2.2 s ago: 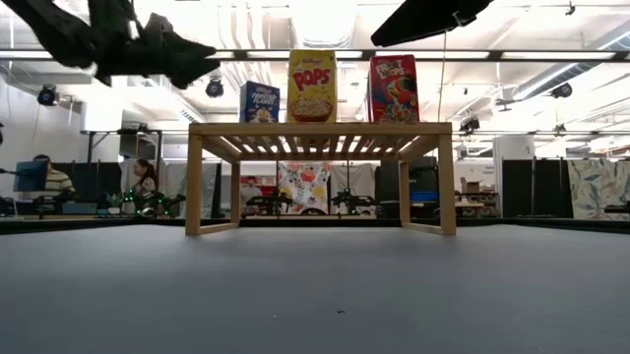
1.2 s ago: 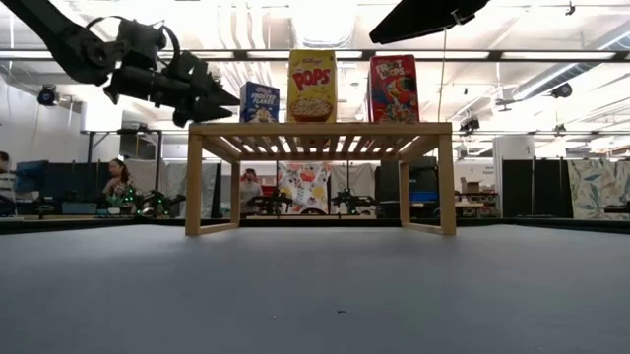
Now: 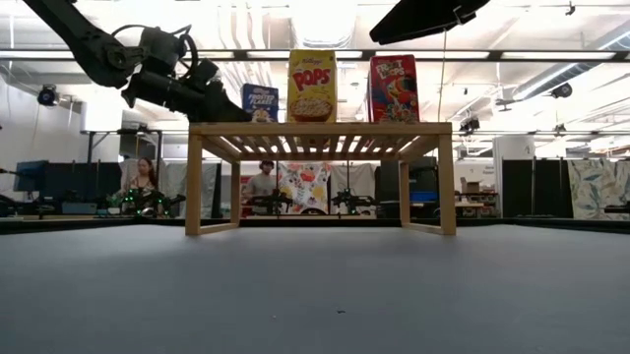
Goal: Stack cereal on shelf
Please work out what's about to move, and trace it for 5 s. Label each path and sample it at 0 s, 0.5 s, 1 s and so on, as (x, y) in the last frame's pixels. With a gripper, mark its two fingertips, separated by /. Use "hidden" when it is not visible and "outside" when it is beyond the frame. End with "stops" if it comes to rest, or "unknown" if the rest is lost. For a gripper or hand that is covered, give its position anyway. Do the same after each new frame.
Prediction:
robot's left gripper: (244, 120)/(250, 117) (247, 114)/(249, 112) (243, 107)/(243, 104) (252, 119)/(252, 116) (251, 121)/(251, 119) (249, 125)/(248, 121) (222, 133)/(223, 131) (189, 110)/(187, 104) (158, 60)/(148, 43) (165, 26)/(148, 3) (141, 29)/outside
robot's right gripper: (372, 37)/(379, 43) (373, 39)/(380, 44) (373, 39)/(380, 44) (373, 39)/(380, 44) (373, 38)/(380, 44) (372, 36)/(379, 43) (366, 24)/(375, 35) (364, 20)/(374, 31) (362, 15)/(373, 29) (357, 4)/(370, 22) (342, 10)/(359, 30)

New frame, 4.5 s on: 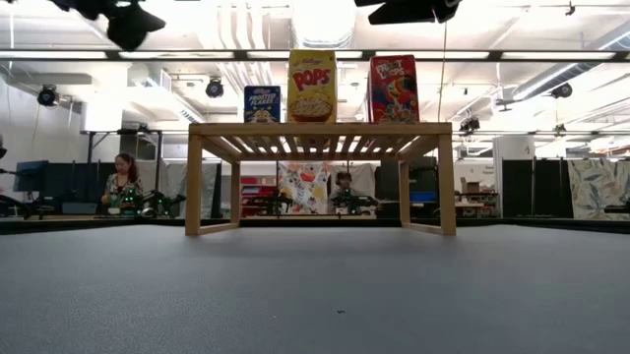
robot's left gripper: (165, 26)/(148, 3) (141, 29)/outside (91, 19)/outside outside outside outside outside outside outside outside outside
robot's right gripper: (357, 4)/(370, 22) (342, 10)/(359, 30) (320, 11)/(341, 26) (318, 20)/(340, 35) (318, 25)/(341, 42) (318, 26)/(341, 46) (317, 25)/(339, 46) (314, 33)/(337, 52) stops

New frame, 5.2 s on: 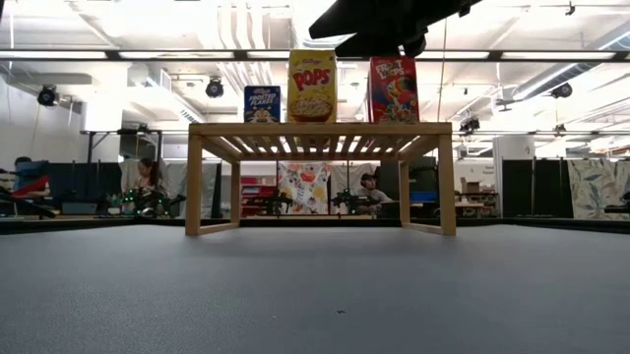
blue Frosted Flakes box: hidden hidden hidden hidden hidden hidden hidden (110, 22) (154, 17) (172, 6) (176, 10)
robot's right gripper: (313, 34)/(336, 53) (313, 34)/(336, 53) (314, 35)/(336, 54) (314, 36)/(337, 54) (314, 36)/(337, 54) (314, 36)/(337, 54) (314, 36)/(337, 55) (316, 44)/(338, 61) stops

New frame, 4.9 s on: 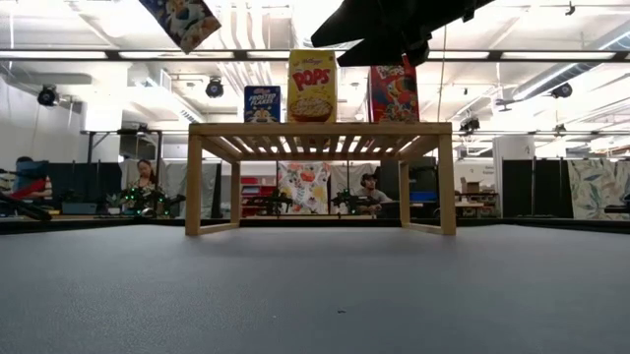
blue Frosted Flakes box: (175, 7) (179, 22) (191, 45) (202, 41) (213, 49) (226, 55) (232, 78) (241, 89) (245, 94) (242, 99) (242, 99)
robot's left gripper: outside (154, 3)/(157, 3) (167, 28)/(169, 28) (174, 26)/(174, 23) (189, 43)/(188, 40) (204, 50)/(201, 47) (222, 63)/(217, 60) (236, 72)/(232, 69) (236, 80)/(232, 76) (237, 80)/(232, 75) (241, 78)/(235, 73)

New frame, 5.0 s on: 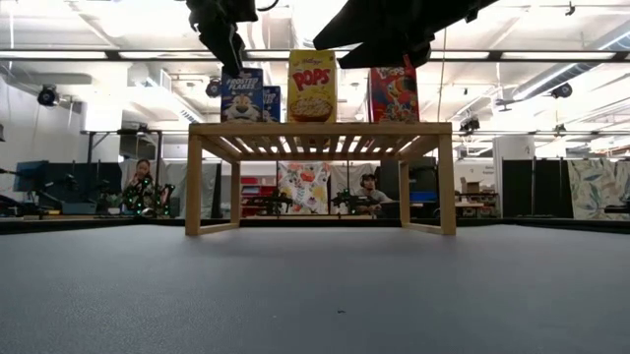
robot's left gripper: (241, 78)/(235, 73) (244, 76)/(237, 71) (248, 73)/(244, 70) (253, 72)/(249, 68) (253, 73)/(248, 68) (240, 66)/(235, 63) (220, 34)/(216, 30) outside outside outside outside
robot's right gripper: (318, 46)/(340, 65) (318, 46)/(340, 65) (318, 47)/(341, 65) (318, 47)/(341, 66) (318, 47)/(341, 66) (318, 46)/(341, 65) (318, 45)/(341, 65) (313, 9)/(335, 38) outside outside outside

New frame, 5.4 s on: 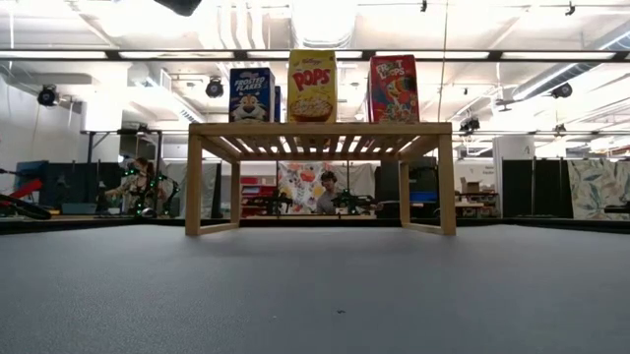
blue Frosted Flakes box: hidden hidden hidden hidden hidden hidden (454, 11) (428, 3) (410, 2) (403, 4) (396, 6)
robot's left gripper: outside outside outside outside outside outside (333, 8)/outside (363, 8)/outside (366, 2)/outside (369, 5)/outside (371, 19)/outside

